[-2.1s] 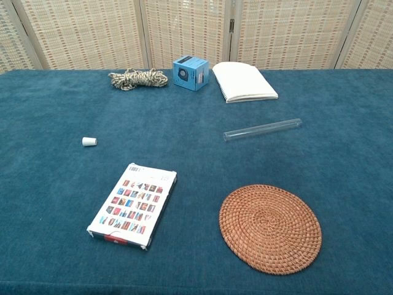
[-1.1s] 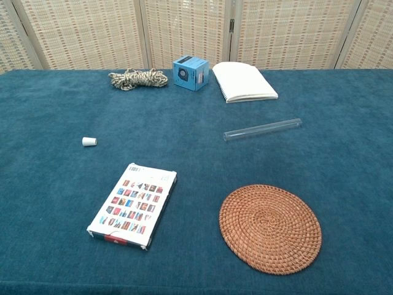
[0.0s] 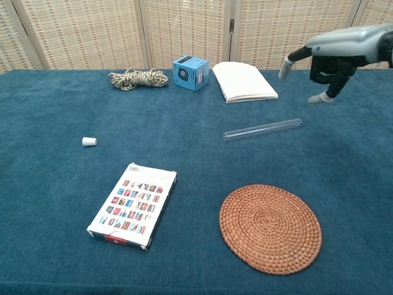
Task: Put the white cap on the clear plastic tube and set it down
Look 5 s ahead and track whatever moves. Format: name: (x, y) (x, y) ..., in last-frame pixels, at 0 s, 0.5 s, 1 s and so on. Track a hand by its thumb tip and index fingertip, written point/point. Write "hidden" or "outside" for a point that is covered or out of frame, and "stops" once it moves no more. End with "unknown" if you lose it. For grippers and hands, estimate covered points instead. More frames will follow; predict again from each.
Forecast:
clear plastic tube: (263, 130) (263, 130) (263, 130) (263, 130) (263, 129) (264, 129) (265, 117) (286, 86) (336, 59) (358, 65) (366, 71)
left robot hand: outside outside outside outside outside outside outside outside (25, 105)/(52, 71) (59, 121)/(80, 120) (62, 137)/(79, 138)
right robot hand: (310, 100)/(281, 77) (278, 120)/(263, 107) (263, 129)/(252, 119) (257, 133)/(248, 123) (256, 134)/(249, 126) (257, 135)/(252, 128) (260, 122)/(255, 114) (285, 90)/(279, 81) (334, 65)/(327, 54) (356, 71)/(348, 59) (363, 78)/(356, 66)

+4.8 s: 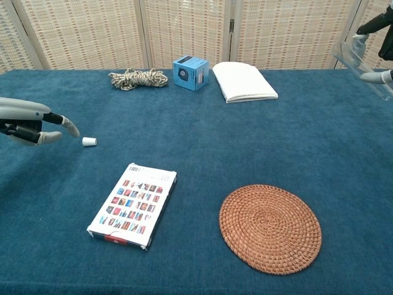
clear plastic tube: (365, 71) (368, 73) (373, 73) (378, 75) (381, 71) (385, 68) (388, 68) (387, 71) stops
small white cap: (90, 141) (90, 141) (94, 141) (101, 137) stops
left robot hand: (60, 135)/(78, 135) (66, 141)/(82, 143) (80, 132)/(88, 140) (84, 130)/(98, 132) (78, 112)/(79, 110) (80, 111)/(87, 101) (87, 123)/(100, 109) (95, 134)/(101, 122) (98, 137)/(106, 125) (98, 141)/(107, 128) (99, 139)/(107, 130)
right robot hand: (362, 77)/(354, 65) (365, 80)/(359, 68) (372, 79)/(365, 68) (375, 81)/(368, 70) (379, 78)/(372, 67) (384, 76)/(377, 63) (386, 76)/(380, 63) (386, 79)/(380, 66) (386, 79)/(381, 67) stops

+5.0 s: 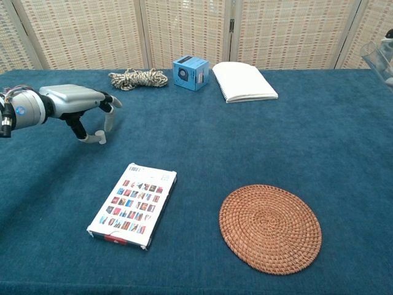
clear plastic tube: (387, 74) (386, 74) (385, 75) (381, 76) (361, 77) (300, 88) (241, 90) (210, 84) (199, 81) (194, 81) (193, 82)
small white cap: (101, 137) (101, 137) (101, 137) (101, 129) (107, 110) (122, 66) (142, 36) (153, 30) (159, 35) (164, 39) (165, 45)
left robot hand: (99, 139)/(107, 130) (99, 139)/(107, 132) (99, 139)/(106, 132) (100, 131)/(106, 125) (105, 111)/(110, 104) (119, 66)/(124, 58) (138, 36)/(143, 27) (149, 30)/(155, 21) (155, 35)/(161, 25) (160, 40)/(166, 30) (162, 46)/(167, 36)
right robot hand: (386, 81)/(381, 69) (385, 81)/(380, 69) (384, 82)/(379, 70) (381, 83)/(376, 70) (361, 83)/(355, 71) (300, 92)/(294, 81) (241, 94)/(237, 84) (210, 89)/(206, 78) (199, 87)/(195, 75) (194, 86)/(190, 75) (191, 87)/(188, 76)

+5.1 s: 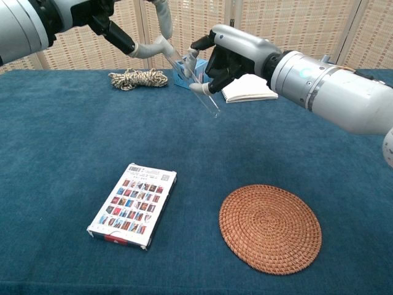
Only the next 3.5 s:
clear plastic tube: (192, 82) (189, 82) (193, 87) (206, 95) (216, 109) (210, 126) (206, 133) (206, 134)
small white cap: (165, 46) (167, 49) (160, 54) (172, 72) (178, 98) (171, 127) (168, 145) (168, 147)
left robot hand: (162, 47)/(168, 37) (167, 51)/(173, 41) (166, 57)/(174, 48) (147, 68)/(165, 16) (114, 80)/(136, 24) (105, 86)/(126, 29) (93, 89)/(114, 33) (80, 89)/(99, 34)
right robot hand: (190, 87)/(187, 76) (189, 87)/(185, 76) (189, 88)/(185, 77) (203, 98)/(199, 88) (211, 112)/(207, 104) (204, 131)/(199, 120) (204, 131)/(194, 113) (208, 120)/(196, 97)

